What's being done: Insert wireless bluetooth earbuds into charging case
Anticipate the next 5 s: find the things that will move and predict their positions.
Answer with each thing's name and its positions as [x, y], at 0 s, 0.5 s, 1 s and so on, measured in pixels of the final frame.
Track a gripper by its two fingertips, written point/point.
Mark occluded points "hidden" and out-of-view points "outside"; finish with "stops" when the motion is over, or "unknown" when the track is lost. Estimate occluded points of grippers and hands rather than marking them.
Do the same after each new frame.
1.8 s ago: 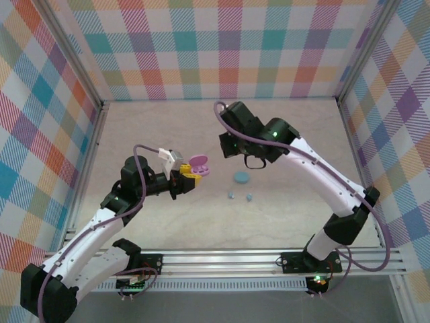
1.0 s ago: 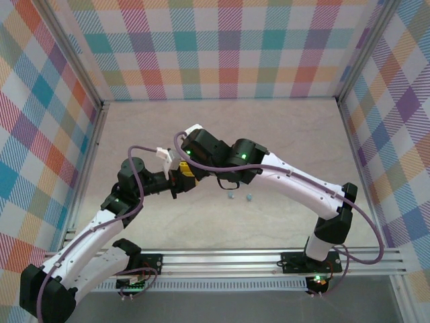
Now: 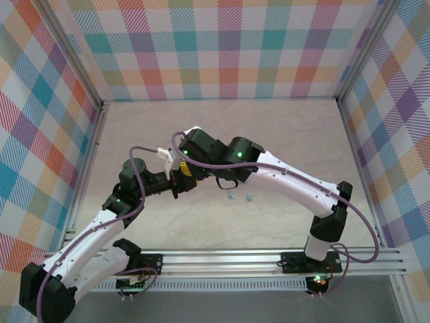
purple charging case: hidden hidden hidden [207, 168] [207, 166] [208, 162] [208, 157] [205, 153] [199, 152] [194, 153] [191, 154]
robot's left gripper: [199, 167]/[202, 173] [199, 168]/[202, 173] [202, 171]/[204, 178] [204, 169]/[206, 175] [205, 167]/[207, 173] [205, 163]/[208, 169] [207, 157]/[210, 163] [203, 152]/[214, 170] [179, 152]/[199, 166] [163, 163]/[185, 163] [164, 161]/[185, 161]
robot's right gripper: [196, 159]/[203, 154] [198, 152]/[209, 148] [213, 137]/[221, 135] [207, 156]/[213, 154] [221, 154]/[233, 159] [209, 149]/[216, 159] [206, 149]/[209, 155] [204, 148]/[206, 153] [198, 140]/[201, 144] [192, 148]/[196, 151] [190, 147]/[194, 150]

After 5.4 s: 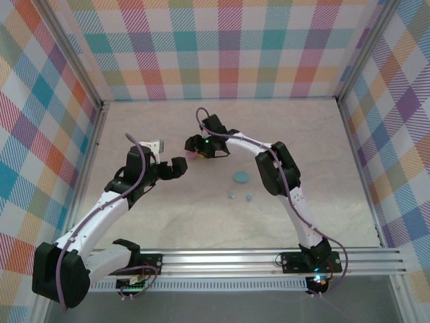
blue charging case: [241, 178] [241, 178] [241, 178] [241, 178] [241, 178] [241, 178] [241, 179] [238, 180] [229, 169] [226, 169] [225, 172]
robot's left gripper: [163, 162]/[184, 162] [163, 162]/[184, 163] [173, 163]/[191, 168] [192, 168]/[208, 176] [193, 169]/[210, 178] [194, 169]/[210, 178] [193, 171]/[209, 180] [193, 169]/[209, 178] [190, 161]/[203, 167] [204, 159]/[208, 175] [222, 165]/[221, 184]
robot's right gripper: [188, 147]/[198, 150] [196, 147]/[210, 150] [220, 146]/[233, 142] [239, 165]/[248, 154] [242, 168]/[248, 156] [240, 182]/[244, 170] [242, 185]/[245, 174] [240, 186]/[242, 179] [231, 176]/[234, 169] [227, 169]/[228, 161] [230, 179]/[230, 170]

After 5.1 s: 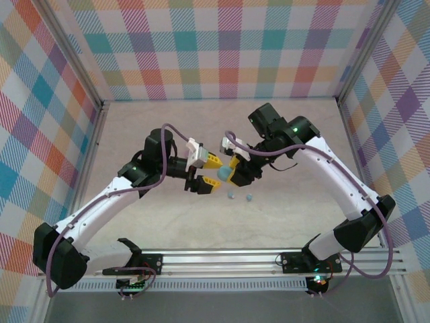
blue charging case: [225, 173] [225, 173] [225, 173] [225, 173] [226, 170] [222, 168] [220, 168] [219, 167] [218, 167] [219, 165] [218, 162]
robot's left gripper: [223, 167]/[222, 185] [224, 169]/[223, 184] [225, 175]/[224, 181] [225, 177]/[225, 181] [221, 170]/[221, 174] [216, 169]/[217, 173] [215, 170]/[216, 174] [214, 170]/[215, 174] [214, 171]/[214, 175] [214, 170]/[214, 174] [214, 167]/[214, 172]
robot's right gripper: [230, 180]/[230, 171] [229, 182]/[229, 172] [230, 181]/[230, 172] [226, 180]/[227, 163] [232, 176]/[235, 157] [225, 175]/[229, 154] [224, 171]/[229, 150] [225, 168]/[230, 147] [226, 158]/[233, 137] [225, 152]/[235, 135] [226, 152]/[232, 144]

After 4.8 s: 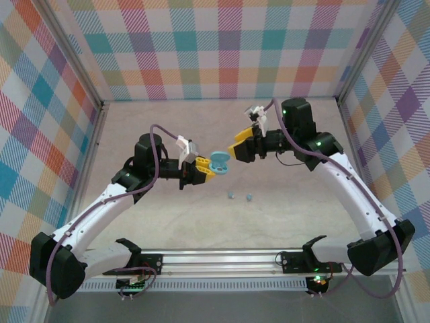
blue charging case: [219, 163] [215, 161] [210, 161] [205, 160] [201, 192] [196, 250] [187, 258] [184, 260] hidden hidden hidden
robot's left gripper: [214, 168]/[215, 173] [212, 168]/[212, 172] [206, 166]/[208, 170] [203, 167]/[205, 171] [198, 167]/[200, 171] [200, 174]/[200, 175] [191, 169]/[197, 175] [165, 203]/[185, 203] [137, 222]/[161, 208] [145, 201]/[167, 189] [145, 204]/[167, 191]
robot's right gripper: [229, 148]/[236, 138] [229, 150]/[237, 145] [249, 183]/[260, 183] [232, 193]/[241, 191] [225, 193]/[233, 191] [225, 193]/[232, 191] [223, 184]/[232, 182] [229, 197]/[239, 195] [211, 232]/[221, 225] [175, 261]/[187, 250] [182, 257]/[191, 248]

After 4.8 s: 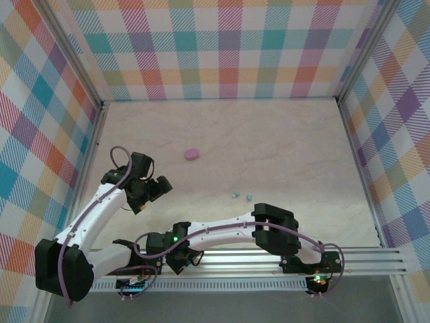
blue charging case: hidden hidden [206, 208] [208, 199] [208, 199] [208, 199] hidden [219, 168] [218, 167] [219, 167] [217, 172]
robot's left gripper: [145, 204]/[167, 191] [147, 199]/[169, 188] [163, 190]/[182, 181] [179, 194]/[194, 192] [199, 196]/[210, 194] [203, 199]/[215, 205] [204, 201]/[211, 203] [217, 178]/[221, 178] [218, 178]/[221, 177] [218, 178]/[221, 177] [214, 174]/[220, 175]
robot's right gripper: [178, 262]/[189, 250] [194, 241]/[199, 238] [209, 193]/[217, 192] [213, 180]/[226, 182] [232, 184]/[244, 187] [241, 190]/[254, 192] [240, 189]/[252, 189] [228, 185]/[237, 165] [211, 188]/[218, 165] [212, 177]/[220, 159] [213, 178]/[217, 164]

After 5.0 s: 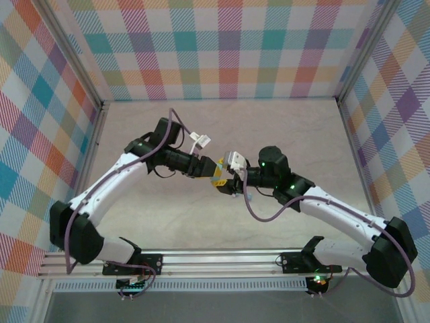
blue charging case: [217, 172] [222, 153] [221, 164] [220, 170] [218, 171] [217, 168] [218, 165] [219, 162] [221, 160] [221, 161] [224, 157]
robot's left gripper: [213, 174]/[220, 175] [205, 154]/[213, 175] [213, 158]/[219, 179] [219, 163]/[223, 181] [221, 170]/[222, 181] [216, 167]/[218, 175] [220, 161]/[222, 170] [219, 160]/[221, 169] [219, 160]/[221, 168] [221, 163]/[222, 172] [222, 158]/[224, 166]
robot's right gripper: [213, 178]/[217, 163] [220, 160]/[224, 151] [218, 171]/[222, 166] [220, 181]/[224, 175] [220, 182]/[225, 176] [228, 174]/[235, 163] [225, 174]/[233, 156] [227, 167]/[237, 149] [231, 162]/[242, 144] [227, 153]/[239, 140] [228, 159]/[235, 154]

